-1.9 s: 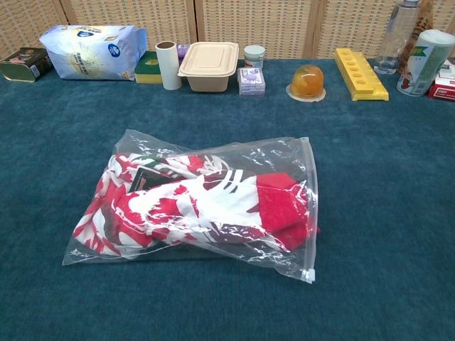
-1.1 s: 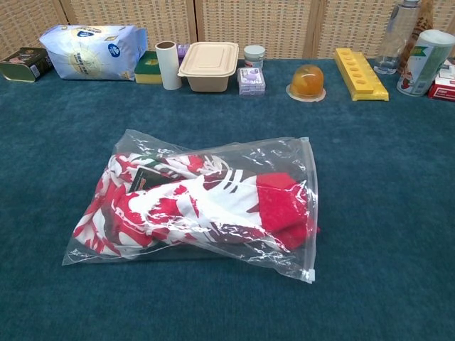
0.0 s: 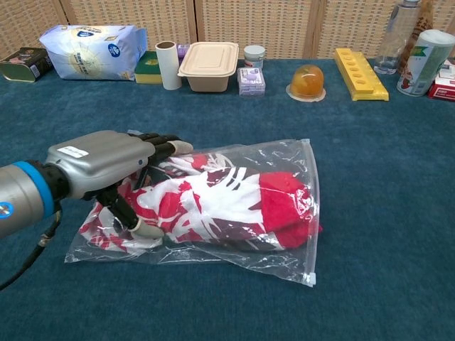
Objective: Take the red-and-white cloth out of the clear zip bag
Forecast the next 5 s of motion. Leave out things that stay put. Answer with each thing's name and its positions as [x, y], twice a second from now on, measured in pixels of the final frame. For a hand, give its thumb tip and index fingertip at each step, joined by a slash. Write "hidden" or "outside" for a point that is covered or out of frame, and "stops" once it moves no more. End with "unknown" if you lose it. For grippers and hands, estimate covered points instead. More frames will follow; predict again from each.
clear zip bag: [203, 205] [235, 173] [236, 175] [236, 175] [232, 186] [227, 165] [247, 89] [264, 114] [280, 116] [293, 120] [304, 126]
red-and-white cloth: [197, 205] [230, 165] [233, 166] [233, 166] [233, 175] [223, 158] [244, 82] [263, 105] [279, 105] [292, 108] [300, 115]
left robot hand: [162, 234]/[191, 149] [188, 168]/[213, 94] [194, 160]/[235, 88] [221, 173]/[273, 109] [245, 200]/[277, 147] [264, 156]/[267, 109] [262, 86]/[250, 16] [264, 119]/[275, 46] [280, 123]/[295, 50] [294, 126]/[313, 53] [305, 131]/[327, 58]
right robot hand: outside outside outside outside outside outside outside outside [454, 80]/[411, 33] [437, 89]/[395, 30] [412, 97]/[366, 32]

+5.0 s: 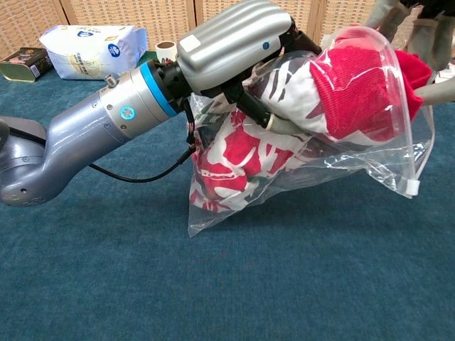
clear zip bag: [304, 126] [302, 114] [296, 109] [290, 109] [293, 106] [290, 109] [300, 109] [308, 115] [308, 119] [307, 130] [309, 141]
red-and-white cloth: [300, 115] [297, 107] [294, 104] [290, 104] [294, 100] [296, 104] [299, 106] [304, 112] [306, 114] [313, 122] [316, 132]
left robot hand: [305, 131]/[327, 58] [307, 120]/[329, 51] [302, 112]/[323, 43] [297, 114]/[319, 45] [316, 110]/[332, 37] [318, 113]/[324, 38] [316, 118]/[326, 43] [323, 121]/[333, 47] [321, 122]/[334, 47] [315, 120]/[348, 33] [303, 87]/[327, 9]
right robot hand: [412, 97]/[366, 32] [398, 104]/[360, 27] [404, 106]/[371, 30] [395, 119]/[365, 31] [366, 114]/[348, 21] [366, 85]/[355, 28] [379, 89]/[351, 30] [377, 96]/[341, 33] [376, 94]/[346, 33] [372, 96]/[356, 34] [384, 102]/[368, 51]

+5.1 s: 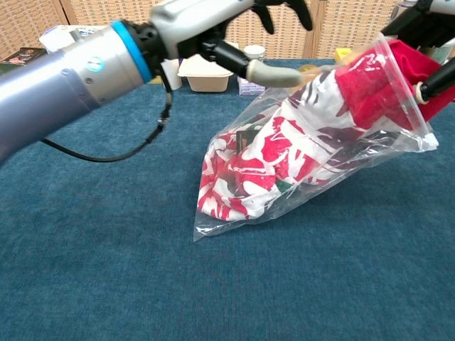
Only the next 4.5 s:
clear zip bag: [310, 143] [313, 160] [304, 163] [305, 161] [291, 160] [232, 160] [132, 164] [82, 171] [80, 172] [73, 175]
red-and-white cloth: [316, 134] [314, 156] [309, 159] [310, 158] [302, 156] [295, 149] [306, 150] [326, 162] [330, 166] [328, 176]
left robot hand: [301, 78]/[321, 4] [157, 141]/[200, 82] [172, 151]/[210, 102] [210, 149]/[230, 124] [197, 144]/[208, 126] [138, 128]/[143, 117] [41, 110]/[43, 103] outside outside outside
right robot hand: [387, 103]/[370, 55] [397, 141]/[373, 92] [391, 147]/[365, 99] [394, 149]/[370, 98] [388, 147]/[367, 98] [390, 138]/[371, 91] outside outside outside outside

